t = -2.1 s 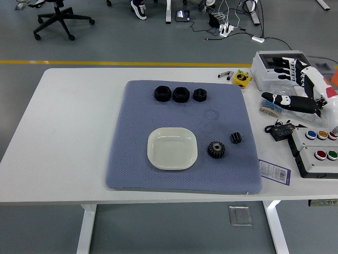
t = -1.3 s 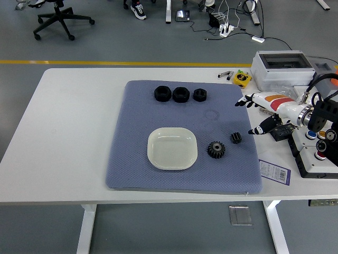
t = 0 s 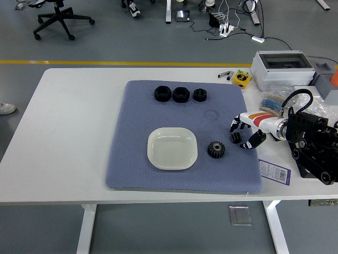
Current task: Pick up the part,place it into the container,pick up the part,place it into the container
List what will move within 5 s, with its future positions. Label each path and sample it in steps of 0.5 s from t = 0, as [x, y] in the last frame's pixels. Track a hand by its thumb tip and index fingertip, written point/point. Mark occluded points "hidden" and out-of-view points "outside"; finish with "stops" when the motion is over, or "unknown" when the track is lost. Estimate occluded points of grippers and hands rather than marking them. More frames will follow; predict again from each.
small black gear: [236, 138] [236, 138] [235, 138] [234, 138] [234, 137] [226, 132] [196, 133] [173, 148] [185, 158] stops
five-fingered robot hand: [241, 146]/[231, 131] [239, 144]/[231, 131] [238, 144]/[232, 136] [236, 142]/[232, 135] [234, 140]/[234, 134] [227, 135]/[228, 128] [198, 137]/[198, 130] [174, 146]/[171, 133] [185, 143]/[174, 115] [217, 147]/[207, 121] [225, 157]/[217, 133]

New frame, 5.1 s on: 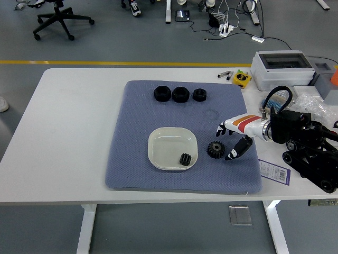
small black gear: [185, 159] [185, 159] [185, 159] [185, 159] [185, 159] [185, 159] [186, 159] [189, 151] stops
large black gear: [216, 150] [216, 150] [216, 150] [214, 149] [207, 143] [188, 131] [178, 141] [177, 145] stops
five-fingered robot hand: [226, 159]/[217, 135] [220, 160]/[213, 139] [218, 160]/[214, 141] [216, 158]/[211, 140] [209, 152]/[204, 135] [189, 141]/[185, 123] [180, 148]/[175, 129] [175, 136]/[168, 100] [180, 110]/[177, 70] [200, 80]/[206, 47] [256, 42]/[257, 28]

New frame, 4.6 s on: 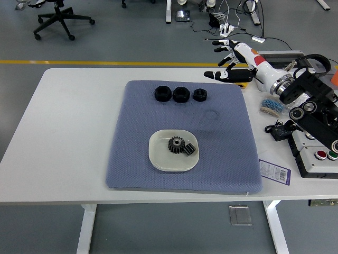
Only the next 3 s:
five-fingered robot hand: [204, 74]/[212, 43] [269, 34]/[268, 24] [319, 62]/[308, 41] [337, 79]/[334, 59] [337, 87]/[337, 65] [337, 82]/[330, 61] [336, 74]/[326, 53]

